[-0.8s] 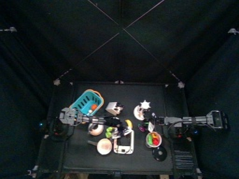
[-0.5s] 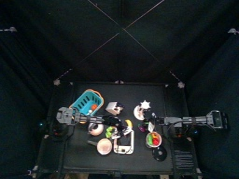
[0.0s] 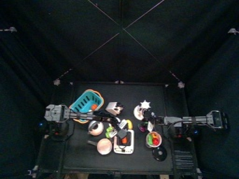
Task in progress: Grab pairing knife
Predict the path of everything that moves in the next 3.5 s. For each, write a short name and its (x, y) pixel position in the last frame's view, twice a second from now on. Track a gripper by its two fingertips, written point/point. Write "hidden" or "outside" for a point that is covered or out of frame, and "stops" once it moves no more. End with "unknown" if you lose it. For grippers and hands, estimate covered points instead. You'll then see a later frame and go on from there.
robot's left gripper: (129, 133)/(123, 139) (125, 123)/(122, 131) (118, 116)/(118, 125) (108, 111)/(110, 120) (104, 112)/(106, 121) stops
robot's right gripper: (139, 126)/(141, 120) (135, 124)/(137, 119) (131, 124)/(133, 118) (125, 115)/(127, 110) (121, 111)/(124, 105) (122, 109)/(124, 103) (121, 109)/(123, 104) (121, 107)/(122, 105)

